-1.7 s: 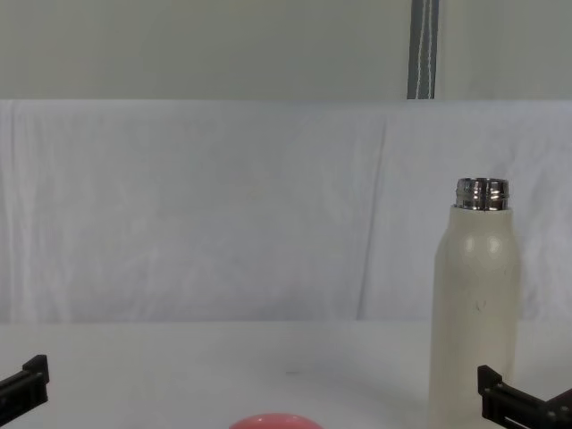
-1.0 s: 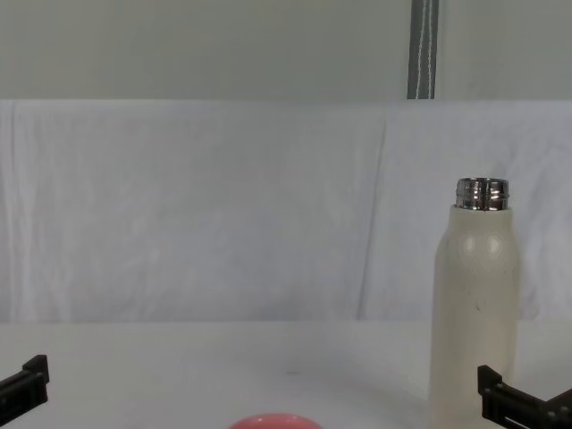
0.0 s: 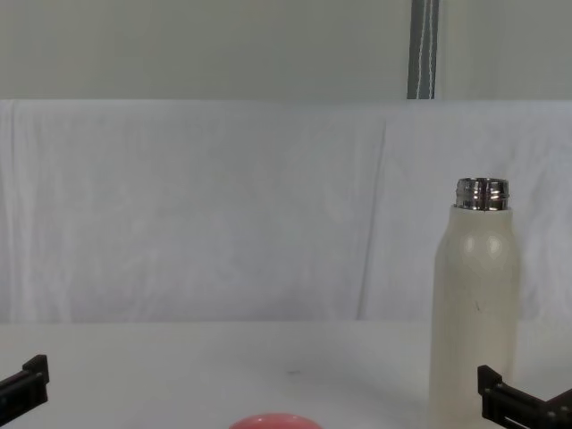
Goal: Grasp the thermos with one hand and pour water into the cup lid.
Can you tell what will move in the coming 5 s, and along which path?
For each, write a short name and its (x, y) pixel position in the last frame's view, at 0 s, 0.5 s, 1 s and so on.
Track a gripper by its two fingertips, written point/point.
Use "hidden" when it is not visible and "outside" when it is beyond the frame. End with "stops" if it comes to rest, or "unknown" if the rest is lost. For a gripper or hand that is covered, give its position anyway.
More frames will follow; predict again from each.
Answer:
robot's right gripper: (480, 366)/outside (480, 366)/outside (480, 366)/outside (480, 366)/outside (485, 360)/outside (487, 330)/outside (473, 326)/(556, 319) (468, 355)/(548, 345) (456, 366)/(534, 359) (446, 355)/(521, 349) (436, 342)/(509, 336)

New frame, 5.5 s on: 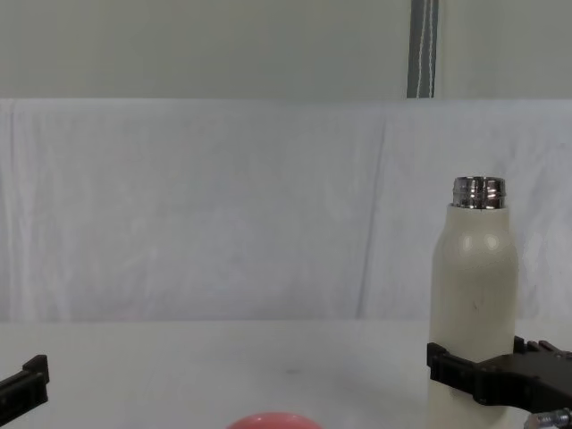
cream thermos bottle: (473, 319) (474, 319) (473, 319) (474, 319) (474, 315) (480, 301) (491, 281) (502, 273) (505, 270) (494, 271) (474, 289)
robot's right gripper: (427, 344)/(499, 339) (425, 344)/(495, 339) (427, 344)/(494, 339) (427, 344)/(494, 339) (427, 344)/(495, 339) (430, 323)/(498, 315) (445, 312)/(513, 296) (464, 310)/(533, 281) (482, 319)/(550, 272) (474, 328)/(539, 268) (464, 346)/(526, 276)

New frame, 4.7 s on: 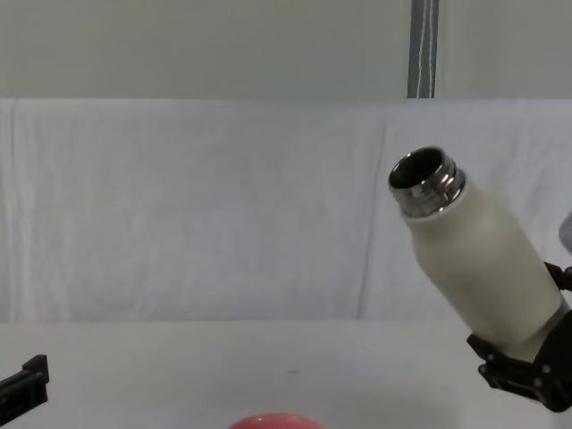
cream thermos bottle: (487, 272) (466, 301) (459, 324) (456, 332) (454, 335) (450, 345) (447, 341) (441, 334) (434, 339) (425, 347) (419, 351)
robot's right gripper: (470, 332)/(535, 269) (460, 355)/(519, 282) (461, 377)/(512, 295) (463, 380)/(506, 295) (466, 383)/(499, 294) (467, 392)/(491, 300) (469, 385)/(490, 292) (463, 374)/(482, 282) (460, 375)/(477, 283) (452, 381)/(467, 289) (445, 384)/(458, 292)

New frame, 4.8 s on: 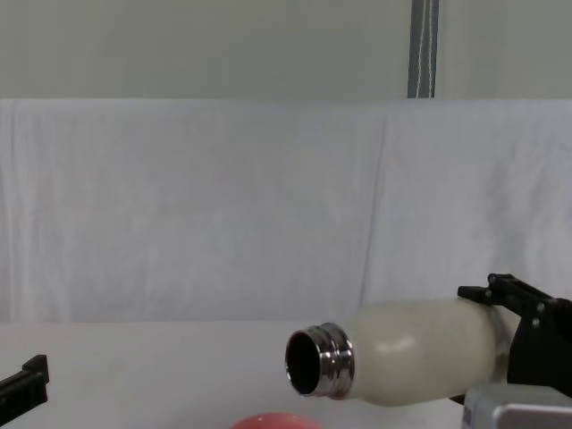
cream thermos bottle: (419, 352) (418, 350) (416, 347) (415, 345) (415, 343) (413, 340) (415, 345) stops
robot's right gripper: (447, 384)/(460, 292) (443, 381)/(457, 289) (443, 379)/(456, 287) (443, 379)/(455, 287) (443, 375)/(454, 283) (442, 372)/(454, 281) (443, 377)/(454, 286) (444, 379)/(455, 287) (444, 379)/(455, 287) (444, 377)/(455, 285) (442, 374)/(452, 283)

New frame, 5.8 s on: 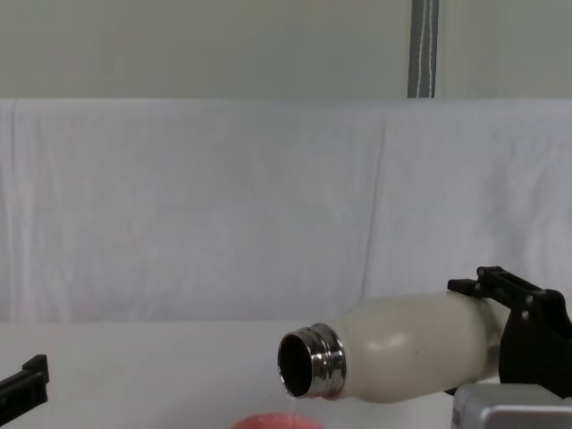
cream thermos bottle: (410, 347) (411, 349) (411, 351) (411, 352) (411, 350) (409, 343) (412, 318) (428, 277) (450, 236) (484, 213) (502, 221)
robot's right gripper: (440, 377)/(450, 285) (440, 378)/(450, 287) (440, 380)/(450, 289) (441, 382)/(450, 290) (440, 379)/(450, 288) (438, 376)/(449, 285) (431, 358)/(451, 267) (429, 331)/(466, 245) (435, 300)/(490, 229) (447, 267)/(513, 219) (453, 260)/(518, 238)

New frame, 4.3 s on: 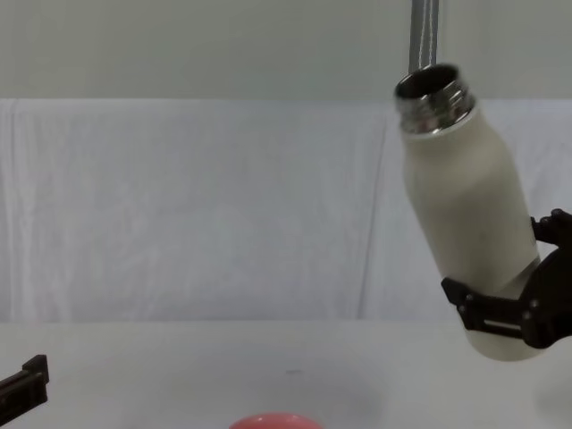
cream thermos bottle: (473, 217) (500, 207) (503, 241) (506, 275) (499, 287) (489, 295) (483, 303) (480, 309) (480, 314) stops
robot's right gripper: (442, 279)/(505, 222) (453, 260)/(519, 228) (451, 280)/(514, 261) (462, 311)/(525, 294) (457, 312)/(521, 300) (444, 317)/(508, 307) (437, 328)/(501, 318) (435, 334)/(498, 325) (435, 340)/(498, 332) stops

